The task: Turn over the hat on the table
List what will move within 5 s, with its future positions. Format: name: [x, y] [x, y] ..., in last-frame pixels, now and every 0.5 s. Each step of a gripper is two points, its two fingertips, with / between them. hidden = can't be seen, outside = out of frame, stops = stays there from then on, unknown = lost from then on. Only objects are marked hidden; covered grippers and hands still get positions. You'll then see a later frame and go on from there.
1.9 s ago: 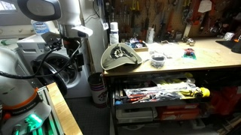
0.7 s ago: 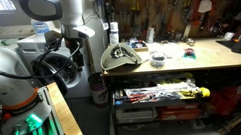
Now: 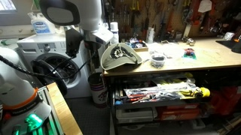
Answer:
gripper: [97, 68]/[94, 57] [105, 70]/[102, 59] [108, 69]/[105, 57] [113, 68]/[109, 54] [116, 68]/[113, 55] [120, 68]/[117, 55] [122, 66]/[120, 53] [122, 63]/[121, 55] [121, 58]/[120, 57] [119, 52]/[119, 52] [119, 45]/[119, 45]

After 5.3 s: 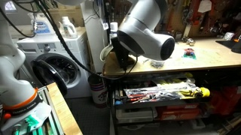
khaki wide-brimmed hat: [121, 51] [124, 50] [127, 49] [129, 48] [130, 46] [135, 41] [143, 35] [141, 34] [136, 36] [133, 40] [131, 42]
gripper: [119, 42]/[119, 42] [119, 41]/[119, 40] [119, 38]/[119, 37] [121, 40]/[120, 39] [119, 35]/[118, 34] [124, 27]/[123, 27] [129, 21]/[128, 21] [129, 20]/[128, 20] [128, 27]/[127, 27] [124, 33]/[123, 34] [121, 37]/[120, 37]

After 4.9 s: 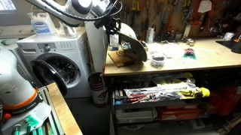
khaki wide-brimmed hat: [131, 41] [129, 43] [128, 45] [124, 47] [123, 47] [121, 49] [124, 50] [125, 51] [125, 52] [125, 51] [126, 50]
gripper: [122, 35]/[121, 36] [119, 39]/[119, 39] [119, 38]/[115, 42] [119, 36]/[110, 43] [118, 39]/[107, 44] [116, 43]/[104, 46] [118, 45]/[106, 48] [119, 48]/[107, 50] [116, 50]/[104, 49] [118, 48]/[106, 45] [122, 41]/[110, 40]

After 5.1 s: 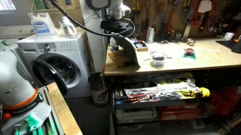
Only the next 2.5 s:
khaki wide-brimmed hat: [127, 50] [127, 49] [127, 49] [125, 53] [122, 57] [122, 57]
gripper: [123, 40]/[110, 39] [125, 36]/[112, 36] [125, 33]/[112, 34] [125, 31]/[112, 33] [123, 33]/[111, 35] [120, 31]/[107, 32]

